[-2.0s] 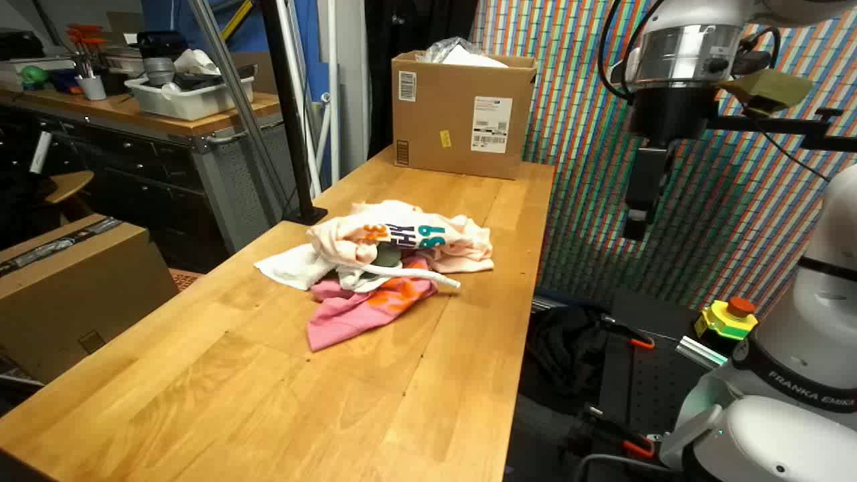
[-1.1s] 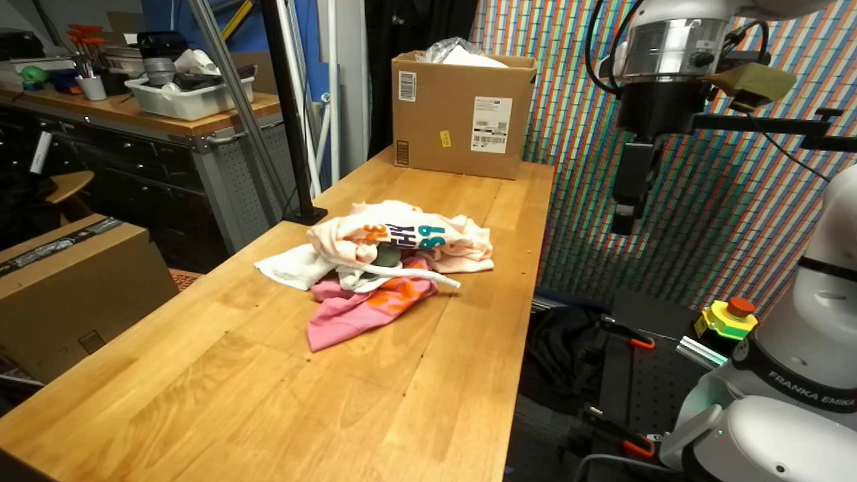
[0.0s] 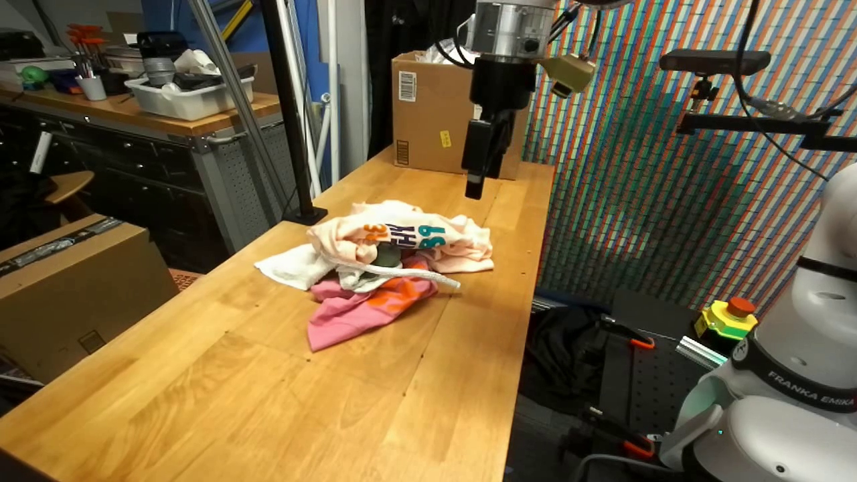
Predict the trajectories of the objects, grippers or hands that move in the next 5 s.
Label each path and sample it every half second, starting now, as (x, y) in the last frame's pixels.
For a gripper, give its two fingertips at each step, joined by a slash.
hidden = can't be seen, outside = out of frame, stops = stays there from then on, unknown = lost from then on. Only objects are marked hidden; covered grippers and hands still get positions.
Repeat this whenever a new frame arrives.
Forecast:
peach printed shirt: (403, 237) (403, 237) (403, 237) (403, 237) (403, 237) (404, 237) (405, 235) (406, 224) (406, 198) (402, 174) (389, 154)
gripper: (491, 176)/(475, 196) (438, 185)/(425, 209) (414, 203)/(401, 231) (408, 214)/(397, 244) (406, 209)/(394, 239) (405, 214)/(395, 237) (402, 221)/(400, 227) (404, 192)/(402, 195) (408, 151)/(406, 154) (407, 122)/(404, 124) (391, 100)/(388, 102)

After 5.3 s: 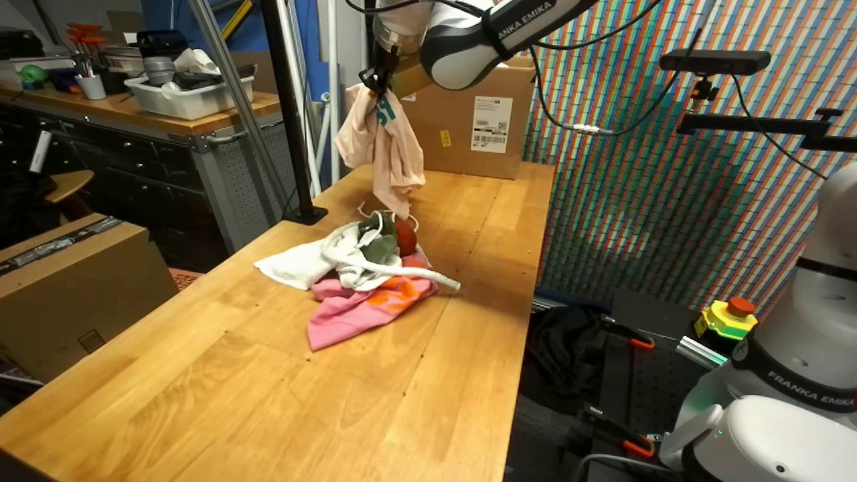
peach printed shirt: (383, 143) (391, 141) (394, 158) (394, 175) stops
gripper: (384, 92)/(381, 94) (390, 90)/(387, 91) (404, 87)/(392, 92) (405, 84)/(376, 97) (393, 108)/(361, 128) (399, 160)/(368, 186) (401, 216)/(370, 248) (397, 239)/(362, 271) (396, 259)/(363, 292) (396, 256)/(366, 289) (391, 256)/(368, 281)

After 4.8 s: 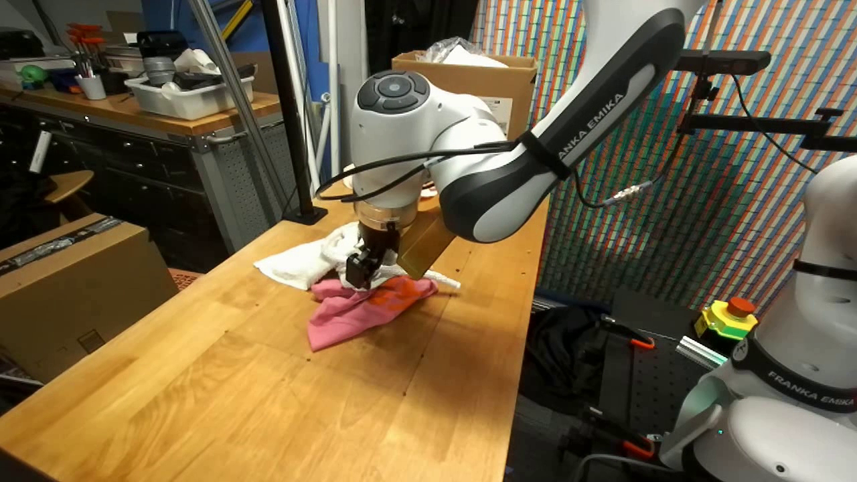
thick white rope: (382, 261) (384, 251) (387, 241) (391, 228) (413, 188) (440, 157) (468, 161) (496, 166) (520, 172) stops
gripper: (395, 252)/(365, 284) (386, 261)/(373, 275) (381, 257)/(378, 260) (389, 216)/(385, 220) (412, 149)/(408, 152) (451, 108)/(447, 110) (497, 98)/(492, 100) (530, 99)/(525, 101) (540, 117)/(535, 118) (545, 122)/(541, 123) (544, 127)/(540, 128)

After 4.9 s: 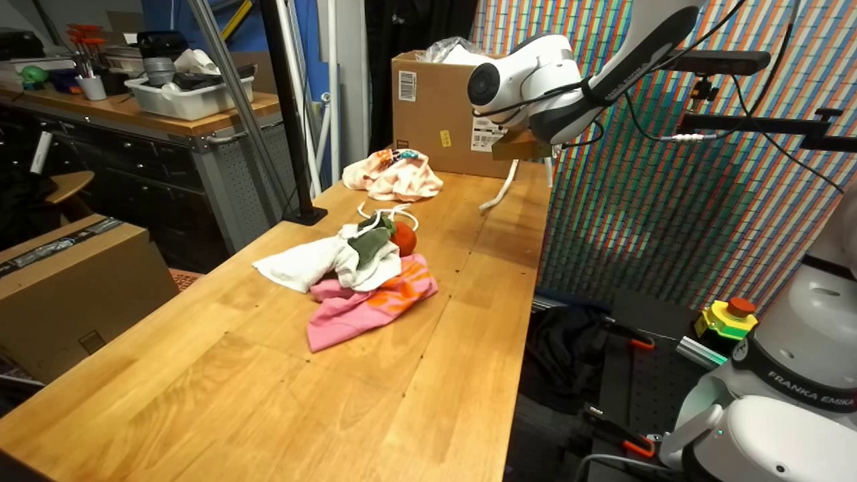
thick white rope: (517, 177) (514, 177) (510, 181) (525, 192) stops
gripper: (544, 126)/(541, 127) (540, 136)/(536, 136) (530, 145)/(527, 144) (526, 152)/(514, 151) (526, 155)/(496, 153) (495, 157)/(458, 158) (454, 167)/(413, 174) (424, 198)/(382, 212) (425, 224)/(388, 242) (437, 217)/(402, 234) (436, 220)/(402, 236)

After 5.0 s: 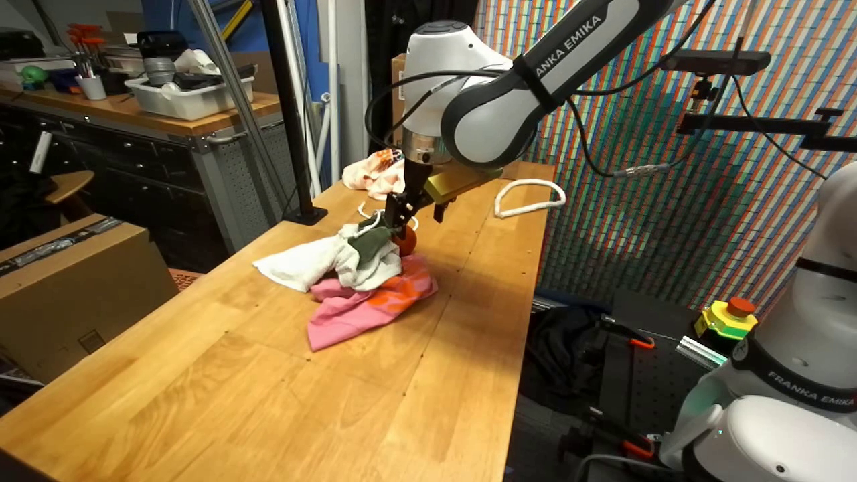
red plush radish with green leaves: (383, 238) (381, 238) (379, 238) (379, 238) (379, 236) (380, 231) (384, 204) (386, 170) (373, 160) (350, 173) (327, 187)
gripper: (436, 220)/(402, 236) (426, 223)/(393, 238) (423, 226)/(391, 240) (421, 230)/(390, 242) (408, 236)/(394, 241) (404, 232)/(399, 234) (405, 208)/(400, 210) (408, 167)/(403, 169) (406, 135)/(400, 137) (397, 150)/(391, 154) (363, 169)/(357, 174)

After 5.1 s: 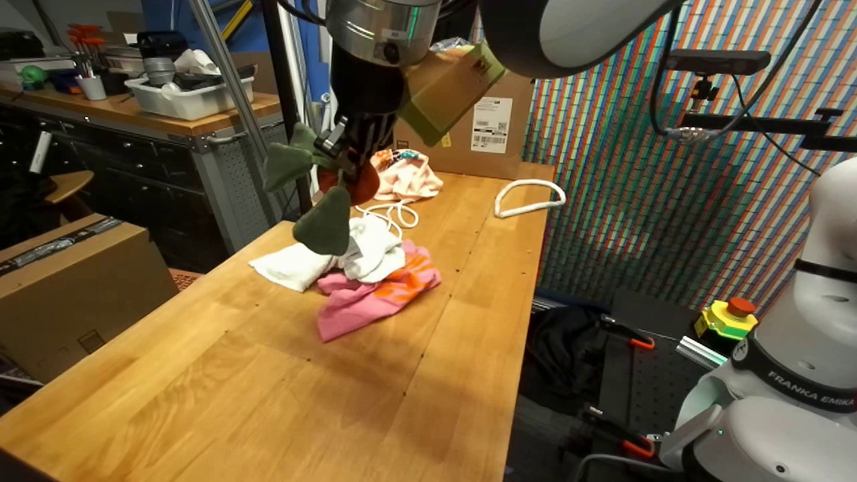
red plush radish with green leaves: (324, 189) (250, 229) (176, 269) (150, 331) (155, 369) (163, 378) stops
gripper: (355, 172)/(350, 177) (291, 195)/(286, 202) (220, 239)/(213, 246) (196, 298)/(188, 305) (197, 337)/(188, 344) (207, 340)/(194, 350) (225, 314)/(176, 350) (237, 246)/(170, 285) (316, 215)/(264, 246) (364, 221)/(321, 248) (376, 223)/(335, 248)

